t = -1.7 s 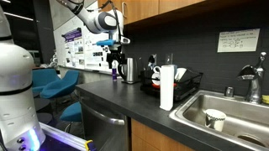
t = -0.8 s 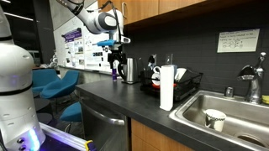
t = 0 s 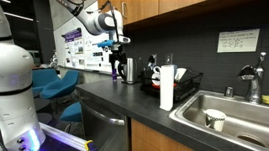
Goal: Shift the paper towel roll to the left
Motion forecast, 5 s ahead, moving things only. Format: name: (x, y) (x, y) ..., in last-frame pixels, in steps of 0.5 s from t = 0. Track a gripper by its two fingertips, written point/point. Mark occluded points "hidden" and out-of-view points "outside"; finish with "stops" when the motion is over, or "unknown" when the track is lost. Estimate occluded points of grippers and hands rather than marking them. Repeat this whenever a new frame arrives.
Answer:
gripper: (122, 70)/(114, 69) (122, 70)/(114, 69) (122, 70)/(114, 69) (124, 70)/(116, 69) (127, 73)/(119, 72) (134, 75)/(125, 74) (141, 75)/(136, 75) (150, 69)/(150, 69) (159, 65)/(159, 65) (162, 66)/(162, 66) (163, 65)/(163, 65)

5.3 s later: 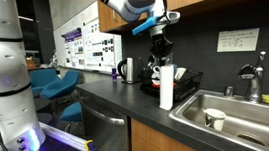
gripper: (163, 65)/(163, 66) (160, 64)/(160, 64) (162, 63)/(162, 63) (164, 62)/(164, 62) (166, 62)/(166, 62) (167, 61)/(167, 61) (167, 61)/(167, 61) (167, 61)/(165, 62) (168, 61)/(164, 62) (167, 61)/(163, 62) (141, 70)/(139, 71)

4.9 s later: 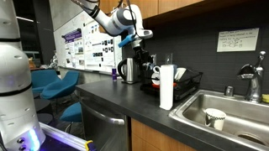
gripper: (145, 69)/(142, 70) (127, 70)/(127, 70) (121, 68)/(121, 68) (124, 65)/(124, 65) (141, 65)/(141, 65) (160, 59)/(160, 59) (166, 57)/(166, 57) (169, 57)/(168, 57) (166, 64)/(166, 64) (166, 70)/(166, 70) (168, 70)/(165, 69)

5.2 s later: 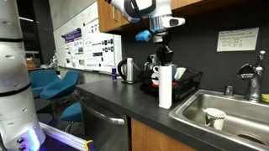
white paper towel roll: (165, 87) (156, 84) (144, 81) (134, 79) (134, 79) (134, 79) (132, 82) (128, 82) (129, 75) (125, 73) (119, 75)
gripper: (166, 70)/(164, 69) (158, 68)/(156, 67) (146, 66)/(144, 65) (134, 65)/(133, 64) (134, 65)/(133, 64) (134, 65)/(133, 64) (133, 67)/(132, 66) (129, 68)/(128, 67) (129, 61)/(127, 61) (125, 59)/(123, 59) (119, 61)/(118, 61)

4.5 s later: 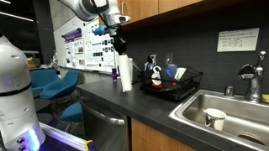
white paper towel roll: (125, 73) (119, 75) (114, 75) (109, 74) (106, 72) (104, 70) (105, 70) (107, 72) (109, 74) stops
gripper: (125, 59)/(123, 59) (119, 61)/(117, 61) (114, 62)/(112, 62) (109, 62)/(107, 61) (106, 61)/(104, 60) (104, 59)/(102, 58) (104, 58)/(102, 58) (107, 61)/(105, 60) (109, 64)/(108, 63) stops

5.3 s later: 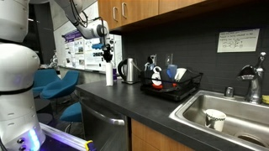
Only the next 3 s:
gripper: (109, 64)/(108, 64) (109, 64)/(109, 64) (109, 64)/(109, 64) (109, 60)/(109, 60) (105, 56)/(105, 56) (103, 53)/(103, 53) (103, 51)/(102, 51)

